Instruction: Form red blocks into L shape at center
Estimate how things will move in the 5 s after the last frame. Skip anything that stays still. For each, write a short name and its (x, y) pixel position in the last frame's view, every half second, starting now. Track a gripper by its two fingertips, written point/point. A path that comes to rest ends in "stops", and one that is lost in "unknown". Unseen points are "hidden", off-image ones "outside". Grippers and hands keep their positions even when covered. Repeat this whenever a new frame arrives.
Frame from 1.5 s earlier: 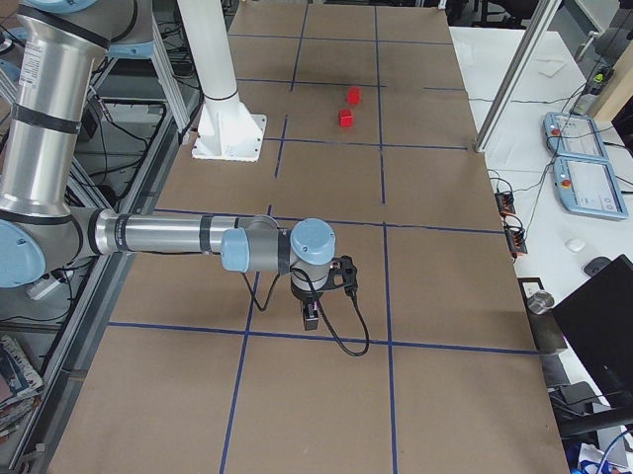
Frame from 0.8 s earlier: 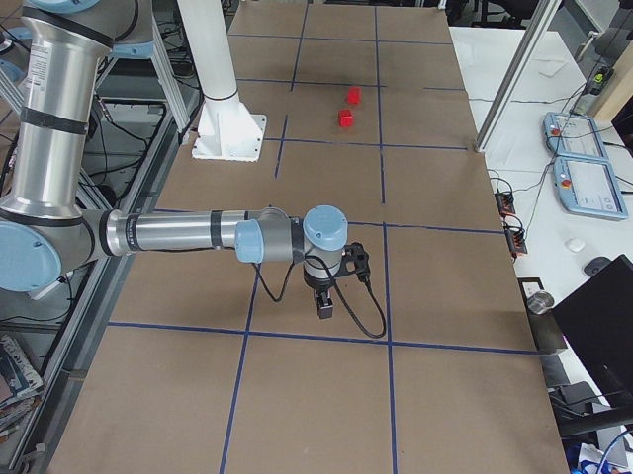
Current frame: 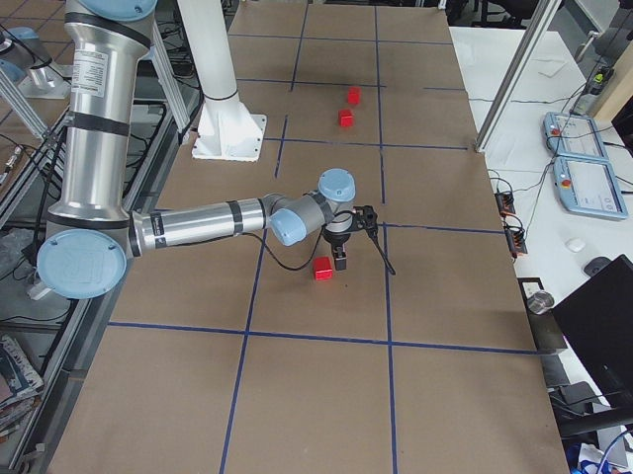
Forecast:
red block: (322, 269) (322, 269) (322, 270) (326, 258) (338, 222) (342, 181) (341, 136) (338, 132) (336, 137) stops
robot's right gripper: (334, 243)/(340, 269) (328, 249)/(334, 273) (320, 258)/(326, 282) (318, 266)/(322, 281) (329, 235)/(333, 248) (340, 169)/(342, 180) (339, 138)/(338, 147) (337, 134)/(335, 142) (335, 138)/(333, 146) (333, 138)/(332, 148) (337, 127)/(335, 142)

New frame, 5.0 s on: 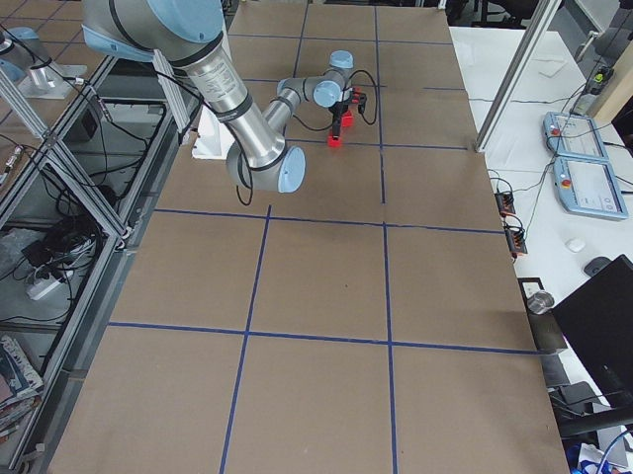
robot's left gripper: outside/(343, 4) outside/(344, 5) outside/(352, 5) (368, 1)/(362, 8) (369, 22)/(364, 29) (362, 54)/(359, 60) (344, 86)/(344, 95) (339, 98)/(344, 109) (341, 107)/(346, 119) (343, 114)/(348, 126) (343, 118)/(346, 128)
robot's right gripper: (337, 127)/(335, 142) (362, 115)/(361, 132) (390, 147)/(394, 166) (398, 192)/(408, 214) (357, 252)/(371, 280) (308, 293)/(317, 326) (301, 294)/(308, 328) stops

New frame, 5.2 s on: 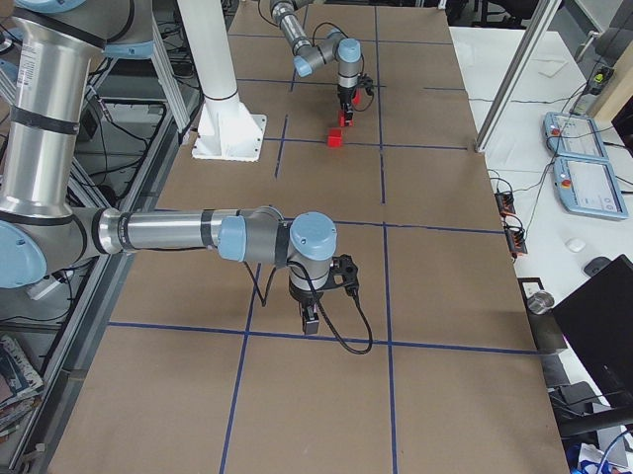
red block: (345, 118) (351, 123) (356, 128) (356, 131) (353, 134) stops
robot's left gripper: (343, 120)/(346, 128) (350, 121)/(352, 128) (357, 130)/(357, 138) (354, 134)/(354, 143) (351, 137)/(350, 145) stops

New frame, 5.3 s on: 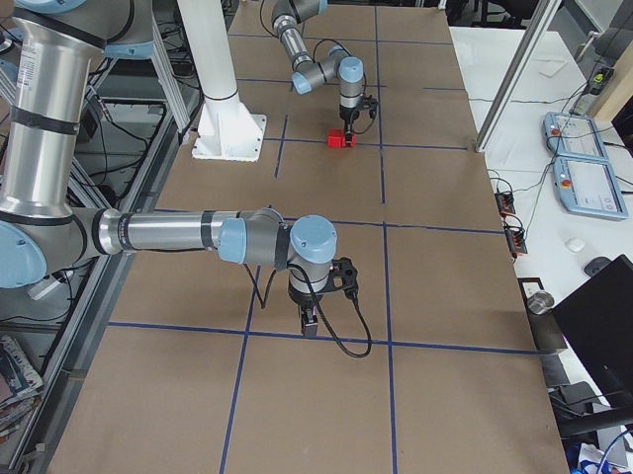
robot's left gripper: (348, 139)/(348, 147) (347, 139)/(347, 148) (348, 137)/(347, 148) (357, 124)/(358, 138) (366, 96)/(365, 108) (367, 79)/(364, 90) (361, 85)/(358, 95) (354, 92)/(350, 102) (352, 97)/(350, 107) (356, 98)/(355, 104) (363, 95)/(367, 102)

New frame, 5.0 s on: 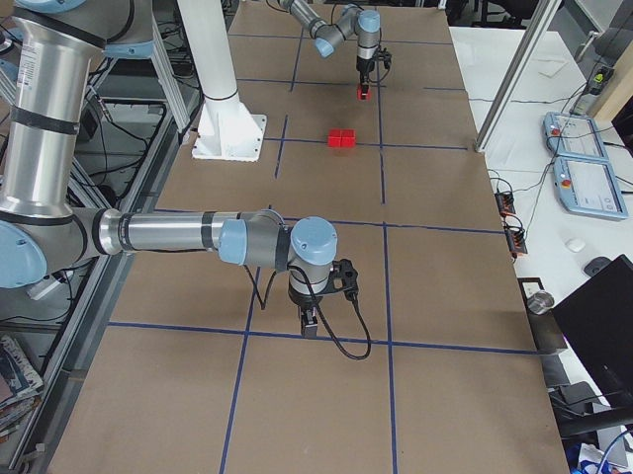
red block: (363, 92) (366, 93) (359, 105) (351, 117) (346, 126) stops
robot's left gripper: (363, 95)/(367, 102) (358, 101)/(368, 104) (345, 116)/(357, 117) (342, 128)/(354, 128) (339, 132)/(352, 133) (339, 133)/(352, 134) (340, 135)/(353, 136) (342, 137)/(354, 137) (341, 136)/(354, 137) (335, 127)/(356, 131) (328, 99)/(347, 105)

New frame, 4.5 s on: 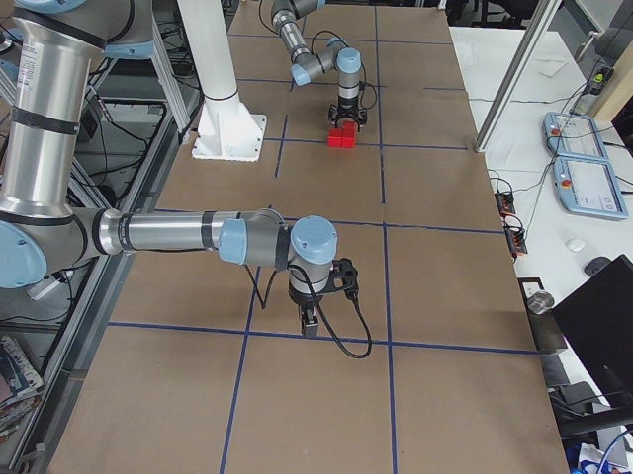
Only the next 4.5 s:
robot's left gripper: (335, 127)/(356, 131) (328, 99)/(347, 105) (332, 75)/(342, 86) (350, 51)/(350, 64) (360, 17)/(357, 28) outside/(351, 3) outside stops

